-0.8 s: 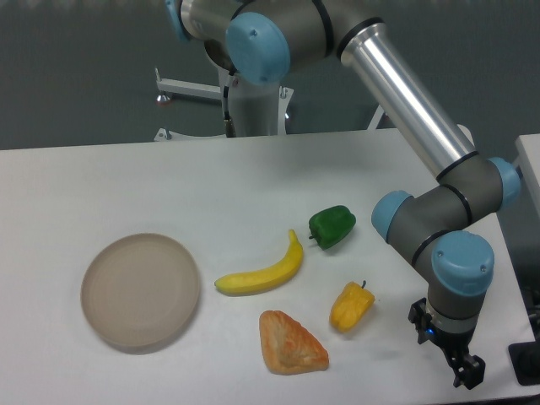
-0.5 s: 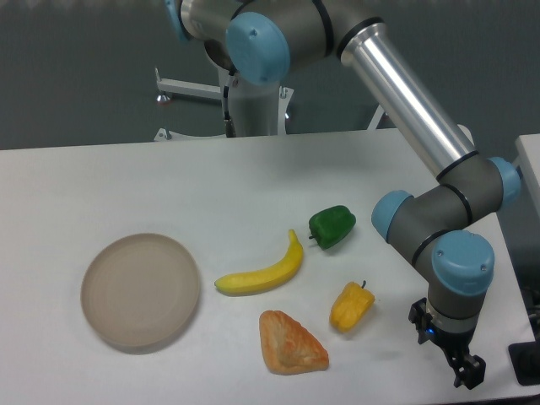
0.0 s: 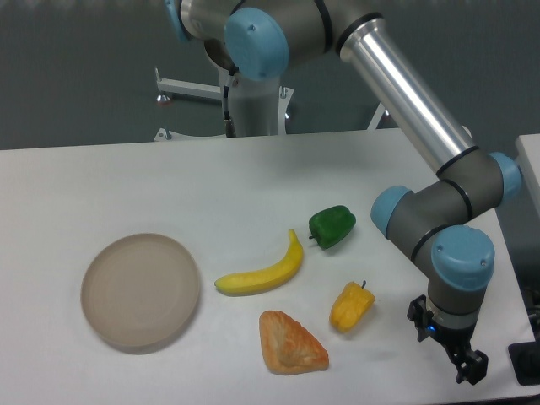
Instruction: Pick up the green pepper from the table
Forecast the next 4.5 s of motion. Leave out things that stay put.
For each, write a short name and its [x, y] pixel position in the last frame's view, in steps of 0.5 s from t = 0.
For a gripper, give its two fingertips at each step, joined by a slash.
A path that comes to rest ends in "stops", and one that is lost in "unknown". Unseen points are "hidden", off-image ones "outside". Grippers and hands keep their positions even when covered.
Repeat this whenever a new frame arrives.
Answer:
gripper: [462, 378]/[425, 340] [449, 336]/[412, 300] [426, 274]/[392, 240] [387, 241]/[358, 207] [366, 230]/[340, 197] [356, 227]/[329, 195] [351, 231]/[323, 199] [350, 233]/[323, 201] [345, 229]/[332, 213] [354, 228]/[344, 217]

